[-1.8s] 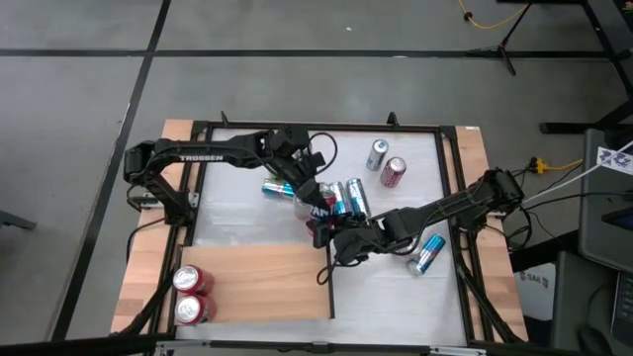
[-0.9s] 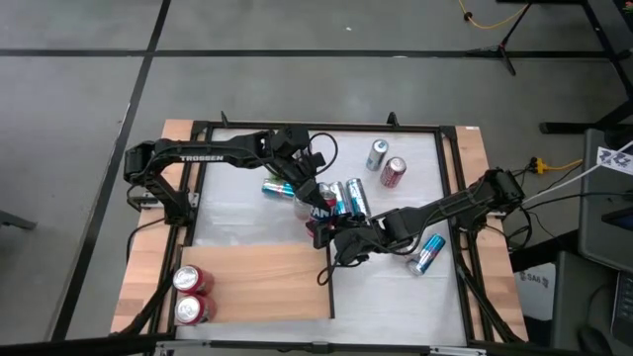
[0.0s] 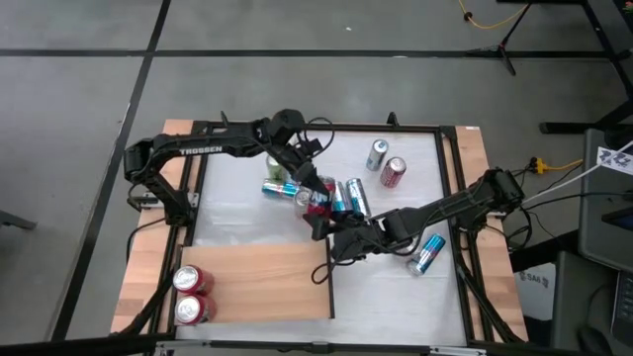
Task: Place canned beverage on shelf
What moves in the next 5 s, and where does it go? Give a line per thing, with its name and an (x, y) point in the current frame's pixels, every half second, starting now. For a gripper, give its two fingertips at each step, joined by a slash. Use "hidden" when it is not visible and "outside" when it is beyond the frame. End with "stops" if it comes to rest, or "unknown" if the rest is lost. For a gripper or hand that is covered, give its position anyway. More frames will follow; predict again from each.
red soda can: (320, 199) (308, 191) (295, 184) (283, 176) (256, 191) (229, 206) (225, 225) (215, 235) (207, 242) (203, 245) (202, 248)
robot's left gripper: (326, 188)/(328, 191) (326, 178)/(328, 181) (325, 176)/(325, 179) (287, 162)/(285, 172) (233, 170)/(232, 185) (235, 192)/(235, 210) (230, 211)/(228, 230) (218, 223)/(216, 243) (211, 230)/(210, 251) (208, 232)/(206, 254) (207, 238)/(205, 260)
robot's right gripper: (324, 217)/(305, 219) (325, 216)/(308, 212) (330, 207)/(317, 197) (338, 197)/(334, 179) (332, 202)/(333, 178) (327, 200)/(331, 174) (324, 205)/(330, 176) (298, 224)/(301, 193) (284, 232)/(287, 200) stops

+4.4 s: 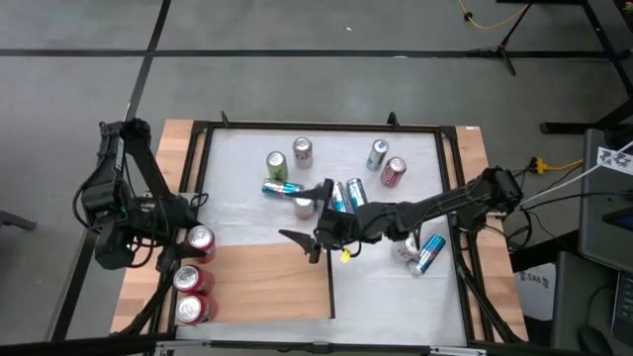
red soda can: (203, 244) (202, 248) (202, 249) (202, 249) (202, 248) (202, 248) (202, 248) (202, 248) (200, 248) (193, 252) (192, 252)
robot's left gripper: (208, 231)/(206, 253) (207, 237)/(205, 259) (206, 238)/(204, 260) (207, 236)/(205, 259) (207, 236)/(205, 259) (206, 236)/(205, 258) (206, 236)/(204, 259) (206, 237)/(204, 260) (206, 236)/(204, 261) (201, 239)/(199, 265) (200, 238)/(197, 263)
robot's right gripper: (279, 230)/(286, 195) (279, 232)/(285, 197) (280, 233)/(285, 198) (279, 235)/(284, 199) (248, 234)/(251, 199) (227, 234)/(231, 202) (220, 243)/(223, 211) stops

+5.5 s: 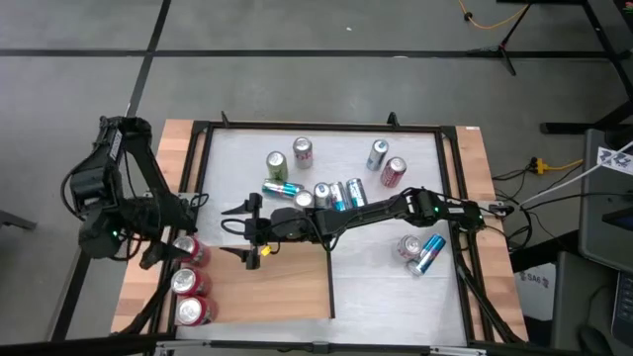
robot's left gripper: (199, 232)/(193, 257) (206, 224)/(200, 246) (214, 215)/(211, 237) (219, 207)/(217, 228) (222, 200)/(223, 220) (236, 221)/(228, 242) (249, 261)/(243, 278) (255, 306)/(260, 318) (230, 338)/(238, 349) (218, 336)/(227, 347) (209, 333)/(218, 344)
robot's right gripper: (219, 245)/(222, 213) (220, 275)/(220, 240) (223, 293)/(221, 256) (222, 310)/(221, 273) (220, 313)/(220, 278) (236, 303)/(232, 268) (311, 264)/(302, 230) (379, 222)/(378, 185) (388, 218)/(387, 180) stops

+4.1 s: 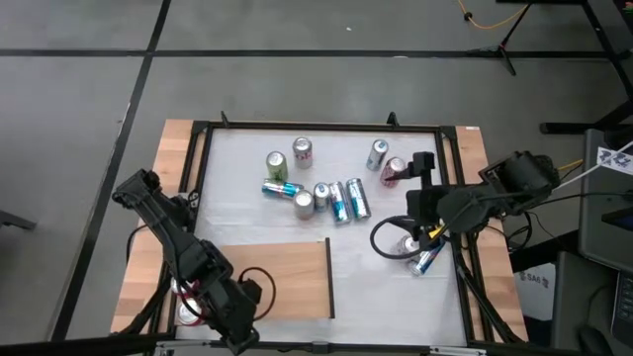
robot's left gripper: (229, 337)/(237, 348) (215, 335)/(224, 347) (208, 333)/(218, 344) (203, 331)/(213, 341) (214, 332)/(224, 343) (276, 278)/(284, 288) (319, 214)/(325, 225) (327, 174)/(335, 184) (327, 148)/(333, 162) (317, 121)/(324, 139) (317, 120)/(323, 137)
robot's right gripper: (388, 219)/(386, 181) (389, 223)/(386, 184) (389, 223)/(386, 184) (389, 223)/(386, 185) (389, 223)/(386, 185) (389, 223)/(386, 185) (389, 223)/(386, 185) (389, 223)/(386, 185) (387, 223)/(384, 184) (379, 163)/(387, 129) (386, 134)/(395, 109)

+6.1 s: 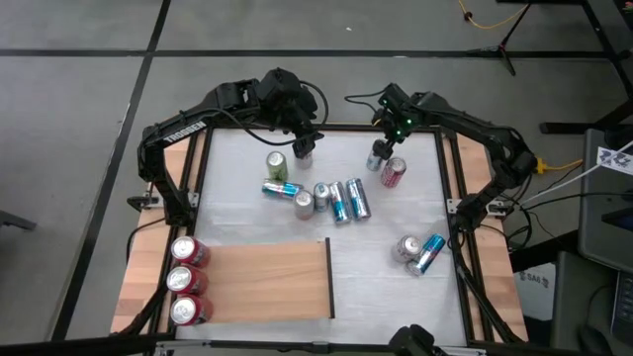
slim blue and silver can: (377, 155) (377, 155) (377, 154) (366, 145) (348, 174) (329, 227) (321, 238) (320, 243) stops
robot's left gripper: (316, 118)/(323, 136) (316, 118)/(323, 136) (317, 120)/(324, 138) (307, 135)/(312, 154) (288, 157)/(292, 176) (285, 168)/(290, 188) (301, 197)/(304, 217) (308, 208)/(309, 229) (313, 208)/(315, 229) (303, 217)/(304, 237) (300, 227)/(302, 247)
robot's right gripper: (374, 154)/(386, 138) (374, 155)/(385, 139) (377, 154)/(383, 146) (375, 145)/(378, 134) (353, 173)/(349, 157) (342, 232)/(333, 217) (333, 246)/(324, 231) stops

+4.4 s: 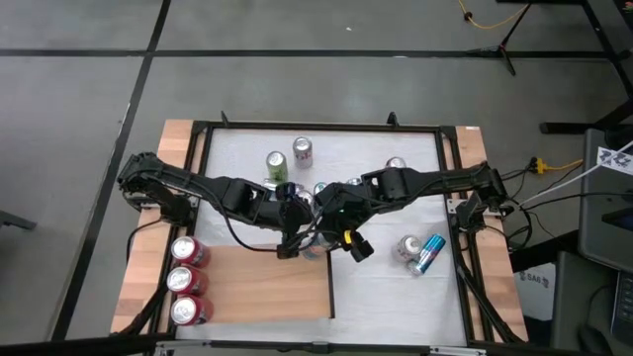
slim blue and silver can: (320, 243) (320, 243) (320, 243) (319, 242) (319, 241) (319, 241) (316, 239) (300, 234) (280, 236) (287, 241) (303, 244)
robot's left gripper: (306, 215)/(308, 236) (300, 224)/(302, 245) (306, 235)/(307, 256) (315, 232)/(319, 253) (319, 228)/(324, 249) (320, 230)/(323, 246) (316, 231)/(320, 247) (297, 222)/(303, 238) (276, 227)/(285, 241) (285, 231)/(294, 245) (302, 233)/(311, 247)
robot's right gripper: (329, 248)/(320, 234) (329, 248)/(320, 234) (329, 248)/(320, 233) (328, 247)/(321, 232) (323, 244)/(319, 228) (322, 245)/(318, 228) (324, 245)/(319, 225) (327, 236)/(321, 213) (326, 231)/(321, 207) stops

